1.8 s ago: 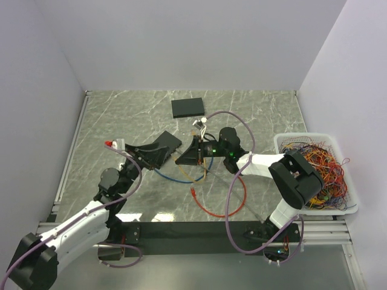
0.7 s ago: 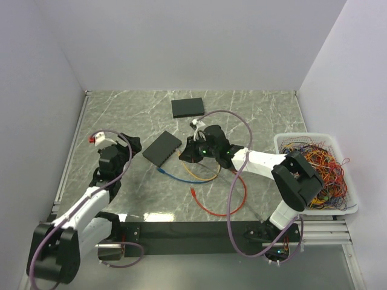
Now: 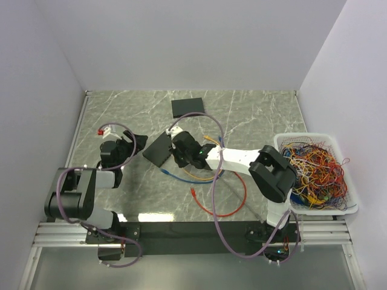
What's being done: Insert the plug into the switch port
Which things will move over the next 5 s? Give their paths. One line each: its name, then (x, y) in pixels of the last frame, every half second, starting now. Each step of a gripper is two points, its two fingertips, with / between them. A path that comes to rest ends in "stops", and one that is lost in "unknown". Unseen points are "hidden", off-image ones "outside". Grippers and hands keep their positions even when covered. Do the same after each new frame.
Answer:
robot's left gripper: (136, 142)/(147, 136) (143, 137)/(152, 133) (151, 140)/(159, 136) (152, 141)/(161, 137) (148, 138)/(158, 133) (150, 141)/(159, 135) stops
robot's right gripper: (177, 160)/(178, 160) (175, 163)/(176, 162) (173, 162)/(175, 162) (172, 163)/(173, 163) (171, 164)/(172, 163) (171, 163)/(172, 162) (173, 160)/(174, 159) (173, 160)/(174, 159) (172, 160)/(173, 159) (171, 159)/(172, 158) (169, 158)/(170, 157)

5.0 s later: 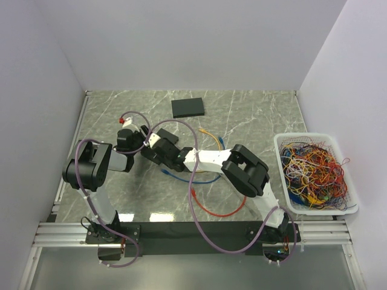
black network switch: (160, 146) (159, 146) (160, 146) (161, 145) (162, 145) (166, 149) (168, 151) stops
yellow ethernet cable: (203, 155) (201, 152) (202, 153) (201, 150) (201, 146) (204, 145) stops
grey ethernet cable: (223, 179) (223, 178) (223, 178) (224, 176) (225, 173) (227, 170) stops
robot's left gripper: (151, 140)/(160, 137) (151, 139)/(160, 136) (151, 139)/(160, 136) (151, 138)/(161, 136) (152, 138)/(162, 136) (152, 146)/(164, 144) (154, 140)/(165, 137) (146, 148)/(157, 144) (153, 165)/(163, 161) (155, 163)/(165, 158) (152, 159)/(163, 153)
robot's right gripper: (169, 159)/(170, 158) (168, 157)/(169, 156) (168, 157)/(169, 156) (168, 154)/(169, 153) (169, 153)/(170, 152) (163, 148)/(170, 141) (159, 137)/(169, 129) (178, 122)/(189, 119) (170, 128)/(179, 128) (171, 132)/(180, 132) (172, 133)/(180, 133)

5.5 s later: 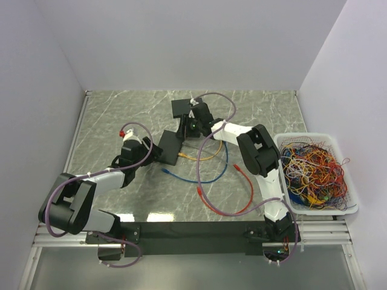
black network switch: (170, 147) (170, 147) (170, 147) (169, 147) (163, 148) (156, 150) stops
yellow ethernet cable: (204, 144) (204, 144) (204, 144) (204, 144) (199, 145) (192, 148) stops
grey ethernet cable: (227, 169) (227, 169) (227, 169) (227, 169) (223, 171) (218, 175) stops
robot's left gripper: (152, 155)/(162, 150) (153, 154)/(163, 149) (150, 157)/(160, 151) (156, 162)/(166, 156) (151, 162)/(162, 155) (144, 164)/(155, 157) (137, 159)/(149, 152) (134, 158)/(146, 151) stops
robot's right gripper: (177, 135)/(186, 136) (177, 136)/(185, 136) (177, 136)/(185, 136) (177, 137)/(183, 137) (170, 141)/(175, 140) (164, 146)/(170, 146) (169, 149)/(179, 146) (171, 163)/(180, 158) (173, 174)/(181, 169) (171, 177)/(177, 172) (166, 175)/(171, 170)

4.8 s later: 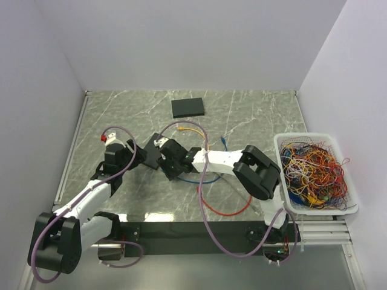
robot's left gripper: (133, 158)/(145, 152) (133, 158)/(145, 152) (133, 158)/(145, 151) (142, 149)/(150, 145) (163, 156)/(168, 153) (165, 154)/(169, 153) (167, 155)/(169, 154) (168, 155)/(169, 154) stops
robot's right gripper: (167, 176)/(174, 171) (168, 173)/(168, 172) (172, 174)/(173, 174) (170, 171)/(170, 171) (169, 168)/(169, 168) (170, 167)/(170, 167) (171, 164)/(171, 164) (169, 165)/(174, 161) (173, 164)/(176, 161) (172, 166)/(175, 163) (172, 166)/(174, 164)

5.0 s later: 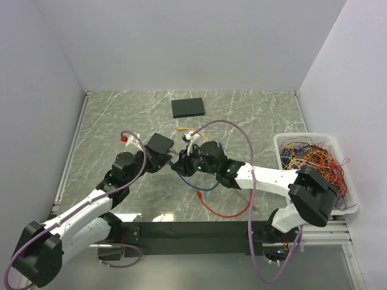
blue ethernet cable: (201, 171) (205, 170) (208, 170) (209, 169) (208, 167) (207, 165) stops
robot's left gripper: (170, 156)/(171, 156) (169, 156)/(171, 155) (156, 154)/(165, 150) (140, 147)/(148, 141) (144, 143)/(150, 139) (148, 140)/(154, 136) (151, 138)/(157, 134) (153, 137)/(159, 134) stops
robot's right gripper: (172, 166)/(174, 165) (172, 166)/(173, 165) (176, 163)/(177, 162) (179, 157)/(180, 157) (178, 157)/(179, 157) (175, 157)/(176, 157) (172, 160)/(173, 159) stops

